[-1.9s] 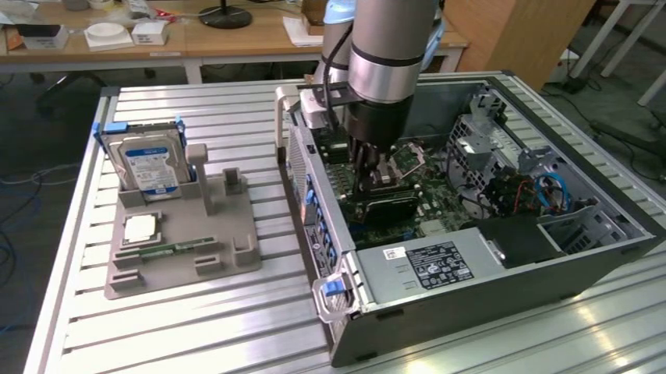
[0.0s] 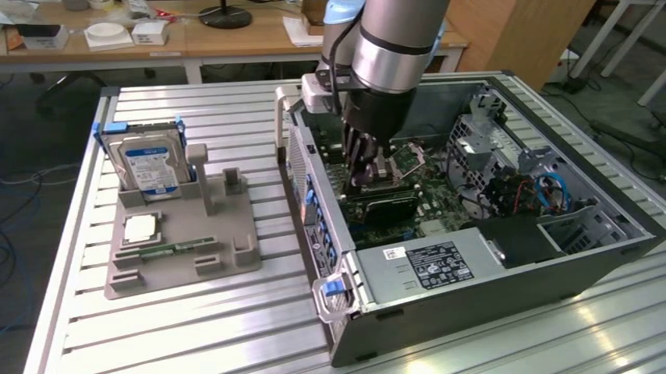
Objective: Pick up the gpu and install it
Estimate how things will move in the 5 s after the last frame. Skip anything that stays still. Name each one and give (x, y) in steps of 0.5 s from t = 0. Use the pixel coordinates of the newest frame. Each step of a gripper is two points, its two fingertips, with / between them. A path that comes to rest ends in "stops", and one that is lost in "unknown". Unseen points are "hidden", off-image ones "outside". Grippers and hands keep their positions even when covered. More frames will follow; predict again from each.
gripper: (352, 191)/(352, 191) (350, 191)/(350, 191) (345, 192)/(345, 192) (341, 192)/(341, 192) (339, 192)/(339, 192) (337, 193)/(337, 193) (335, 193)/(335, 193) (334, 195)/(334, 195) (334, 194)/(334, 195) (335, 193)/(335, 193) (339, 191)/(339, 192)

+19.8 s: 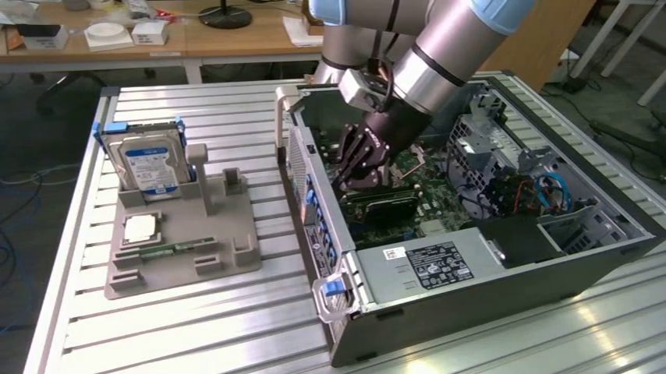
gripper: (334, 196)/(334, 196) (336, 195)/(336, 195) (336, 194)/(336, 194) (336, 193)/(336, 193) (336, 191)/(336, 191) (338, 192)/(338, 192) (342, 193)/(342, 193) (347, 194)/(347, 195) (353, 196)/(353, 196) (359, 196)/(359, 196) (362, 196)/(362, 197)

